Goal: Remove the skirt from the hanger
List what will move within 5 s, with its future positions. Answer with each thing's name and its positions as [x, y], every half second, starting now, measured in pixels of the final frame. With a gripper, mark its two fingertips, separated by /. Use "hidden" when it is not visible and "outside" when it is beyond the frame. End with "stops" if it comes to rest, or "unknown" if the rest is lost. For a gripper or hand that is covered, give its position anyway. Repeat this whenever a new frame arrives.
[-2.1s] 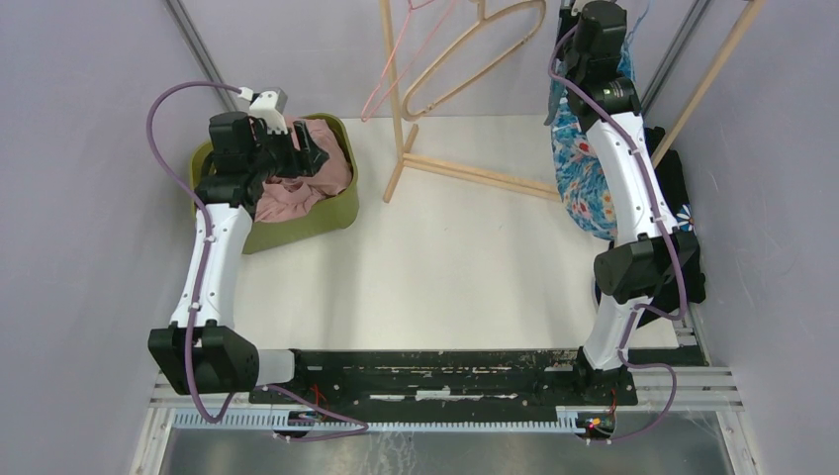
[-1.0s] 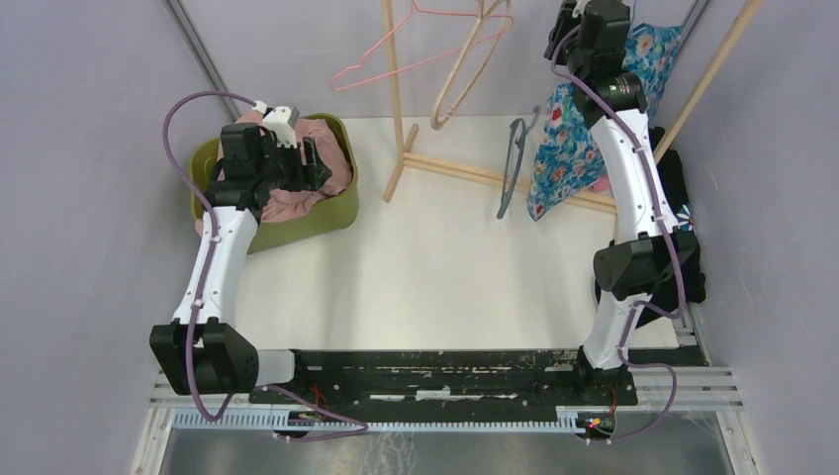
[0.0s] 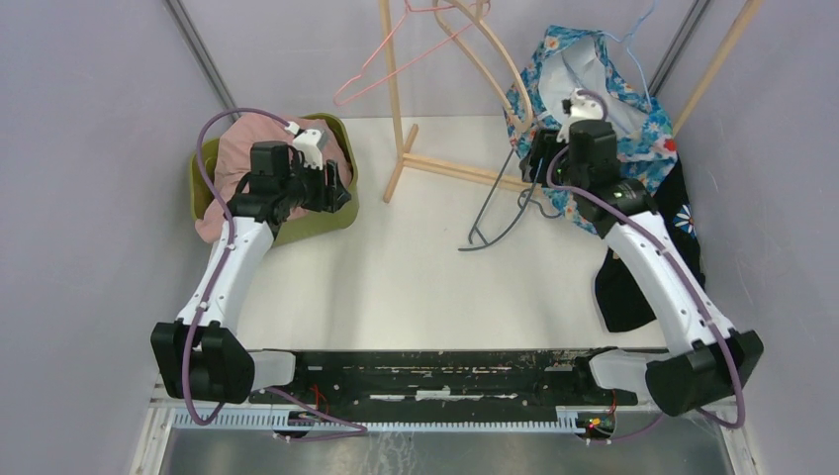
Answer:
blue floral skirt: [590, 121] [593, 117] [594, 125] [589, 115] [591, 116] [581, 121] [572, 126] [563, 131] [593, 122] [586, 134] [596, 120]
grey-blue plastic hanger: [506, 194] [506, 194] [506, 194] [506, 194] [499, 198] [489, 204] [479, 211] [470, 216] [518, 179] [552, 102] [560, 52]
wooden hanger: [485, 60] [486, 62] [482, 62] [480, 63] [477, 63] [470, 62] [464, 60] [458, 59] [472, 54] [463, 49] [476, 57]
robot's left gripper: [331, 192]/[350, 196] [329, 192]/[348, 196] [338, 197]/[356, 201] [342, 200]/[360, 204] [344, 198]/[362, 202] [346, 195]/[363, 199] [345, 191]/[363, 196] [345, 195]/[363, 200] [350, 199]/[367, 204] stops
robot's right gripper: [523, 164]/[548, 166] [502, 209]/[523, 217] [506, 219]/[523, 230] [503, 223]/[518, 233] [512, 230]/[512, 230] [537, 230]/[537, 230] [543, 202]/[543, 202] [505, 219]/[505, 219] [532, 209]/[532, 209] [595, 137]/[595, 137] [583, 85]/[583, 85]

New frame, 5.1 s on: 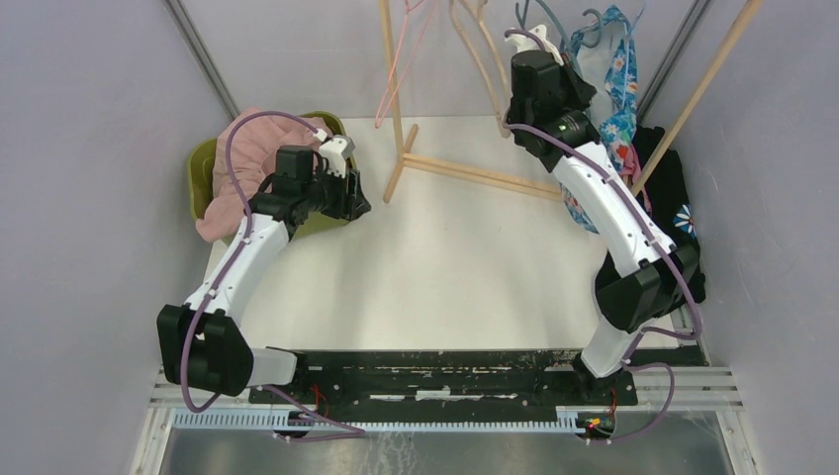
blue floral skirt: [600, 115] [600, 141] [586, 126] [606, 128] [597, 129] [586, 129] [583, 129] [579, 130] [581, 134] [584, 133] [590, 126]
grey-blue plastic hanger: [561, 45] [587, 32] [590, 24] [595, 21] [583, 36] [568, 54] [560, 61] [555, 63] stops
pink wire hanger: [405, 50] [413, 55] [412, 55] [422, 51] [421, 49] [416, 49] [410, 51] [406, 51] [405, 48] [407, 45] [411, 42]
robot's right gripper: [593, 89]/[593, 89] [610, 79]/[610, 79] [608, 53]/[608, 53] [609, 47]/[609, 47] [562, 82]/[584, 73] [560, 86]/[600, 72] [607, 94]/[647, 89] [616, 100]/[649, 111] [585, 104]/[609, 116] [558, 94]/[580, 104] [599, 106]/[623, 115]

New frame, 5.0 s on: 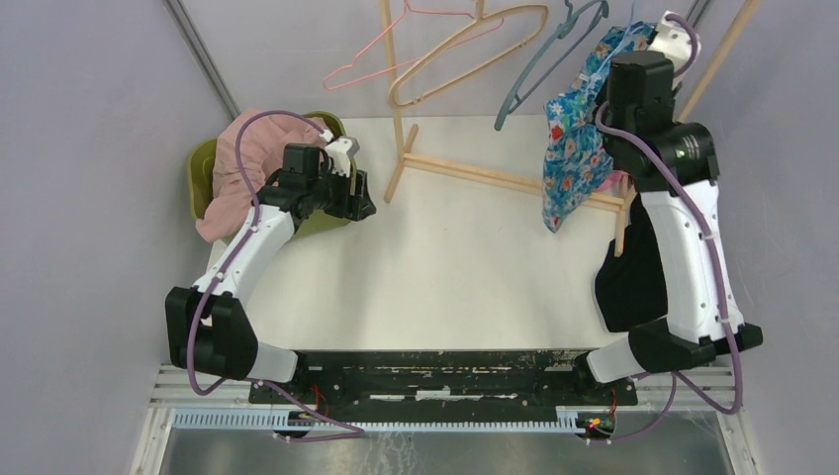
blue floral skirt: [590, 126] [583, 129] [581, 124] [594, 108] [607, 116] [595, 144] [602, 136] [608, 128] [609, 133] [597, 134] [599, 120]
light blue wire hanger: [608, 68] [606, 67] [604, 62] [610, 55] [620, 57] [626, 65] [629, 63] [631, 60] [631, 60] [623, 69] [623, 63]
robot's right gripper: [606, 105]/[631, 115] [613, 73]/[638, 83] [621, 72]/[639, 79] [622, 74]/[622, 74] [630, 71]/[630, 71] [659, 46]/[659, 46] [632, 54]/[663, 61] [632, 67]/[655, 75] [628, 83]/[630, 84] [637, 88]/[637, 88] [653, 60]/[653, 60]

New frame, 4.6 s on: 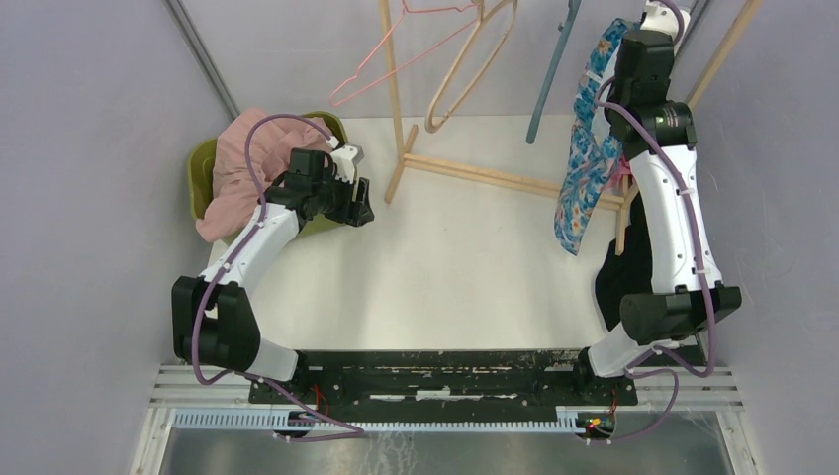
blue floral skirt: [593, 134] [601, 115] [596, 138] [577, 206] [554, 264] [541, 283] [540, 282] [532, 280] [517, 277] [502, 273] [496, 292]
light blue wire hanger: [620, 72] [625, 60] [624, 86] [599, 153] [559, 207] [535, 222] [530, 220] [527, 212] [521, 197] [514, 182] [513, 169]
robot's left gripper: [352, 209]/[373, 217] [352, 209]/[373, 217] [353, 212]/[374, 219] [380, 214]/[398, 225] [411, 188]/[426, 202] [455, 207]/[465, 219] [468, 198]/[474, 204] [457, 155]/[458, 155] [452, 167]/[452, 167] [437, 175]/[438, 175] [467, 204]/[467, 205]
robot's right gripper: [640, 86]/[640, 86] [655, 55]/[655, 55] [640, 102]/[640, 102] [618, 164]/[618, 164] [554, 236]/[554, 236] [538, 233]/[538, 233] [529, 231]/[529, 231] [528, 240]/[528, 240] [528, 243]/[528, 243] [553, 224]/[553, 224] [536, 205]/[536, 205]

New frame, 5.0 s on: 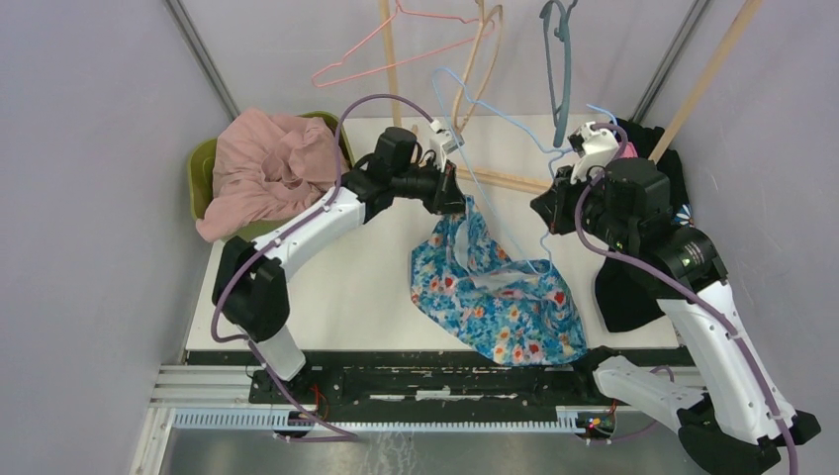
blue floral skirt: [496, 294] [406, 197] [325, 122] [285, 141] [261, 150] [264, 161] [281, 167] [279, 156] [273, 138] [281, 141] [279, 145]
light blue wire hanger: [513, 168] [537, 159] [555, 152] [542, 157] [532, 159] [528, 164] [536, 172] [573, 176] [632, 168] [634, 154] [634, 115]
grey-blue plastic hanger: [558, 66] [553, 66] [552, 65] [567, 60] [574, 55] [566, 57] [556, 63] stops
green plastic bin: [271, 181] [271, 181] [272, 181] [274, 182] [274, 182] [274, 182] [269, 178] [262, 167] [265, 155] stops
dusty pink garment: [267, 171] [267, 171] [267, 171] [267, 174] [269, 175] [271, 176] [263, 174] [255, 163] [266, 142] stops
robot's left gripper: [469, 207]/[469, 207] [434, 180]/[435, 181] [265, 10]/[267, 11] [193, 52]/[194, 52] [118, 61]/[120, 60] [181, 96]/[182, 95] [353, 182]/[354, 182] [337, 178]/[339, 178] [291, 157]/[306, 154] [264, 130]/[280, 127] [261, 148]/[277, 145]
robot's right gripper: [534, 201]/[534, 201] [560, 177]/[560, 177] [568, 199]/[568, 199] [564, 197]/[564, 197] [553, 196]/[553, 196] [553, 201]/[553, 201] [554, 207]/[554, 207] [588, 213]/[588, 213] [643, 216]/[643, 216] [646, 203]/[646, 203] [641, 164]/[641, 164]

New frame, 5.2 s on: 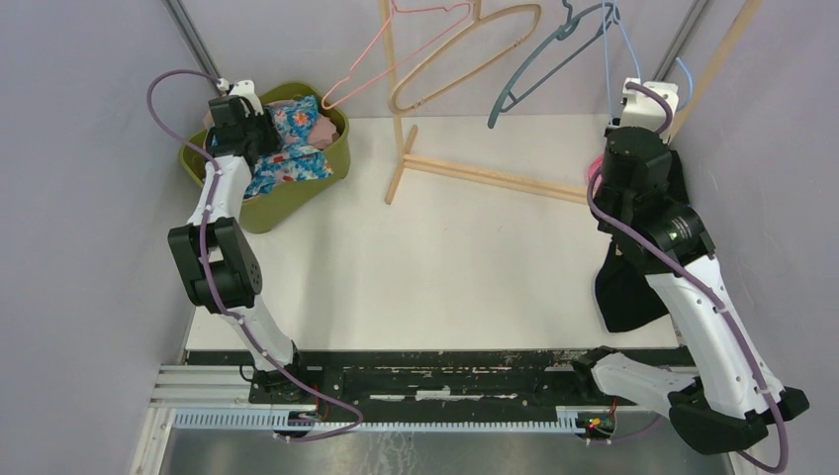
light blue wire hanger: [634, 94] [635, 69] [663, 83] [643, 85] [651, 54] [649, 36] [647, 36] [645, 39] [635, 63] [625, 88] [636, 115]
grey-blue plastic hanger: [552, 58] [542, 51] [545, 57] [545, 54] [545, 52] [541, 49] [539, 45] [543, 42] [543, 51] [543, 60] [540, 63]
robot's right gripper: [644, 145]/[644, 145] [651, 127]/[651, 127] [683, 159]/[683, 159] [660, 159]/[660, 159] [667, 118]/[667, 118] [667, 83]/[667, 83] [673, 67]/[673, 67] [665, 76]/[665, 76] [644, 89]/[660, 91] [623, 84]/[671, 91] [629, 74]/[680, 87]

